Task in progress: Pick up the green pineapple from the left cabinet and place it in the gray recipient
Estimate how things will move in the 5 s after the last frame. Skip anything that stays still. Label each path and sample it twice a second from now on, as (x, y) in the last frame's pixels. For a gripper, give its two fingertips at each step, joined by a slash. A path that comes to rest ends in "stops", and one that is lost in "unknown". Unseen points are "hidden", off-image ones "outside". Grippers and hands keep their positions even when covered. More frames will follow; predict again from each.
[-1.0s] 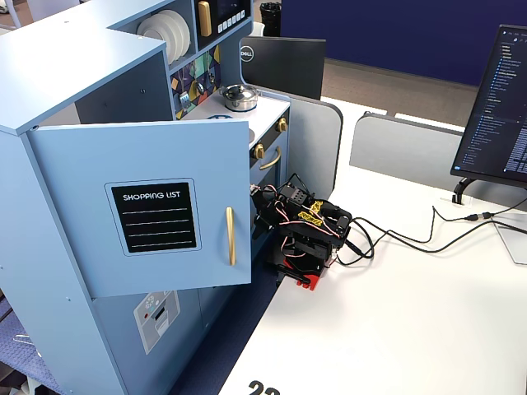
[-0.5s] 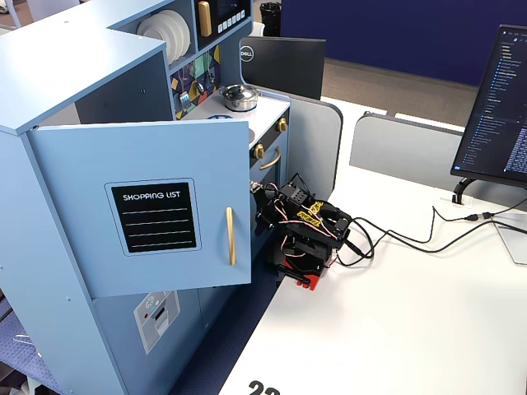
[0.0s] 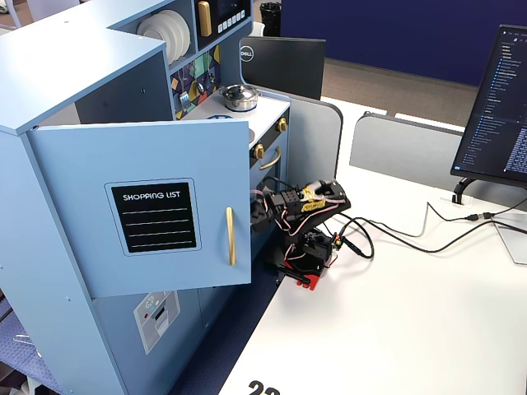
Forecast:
black robot gripper: (226, 237)/(230, 230) (196, 216)/(200, 202) (184, 214)/(189, 199) (175, 208)/(179, 195) (165, 208)/(168, 198) (174, 198)/(177, 189) (185, 162)/(191, 153) (197, 126)/(206, 117) (191, 126)/(200, 114) (195, 146)/(204, 133) (246, 203)/(251, 200)

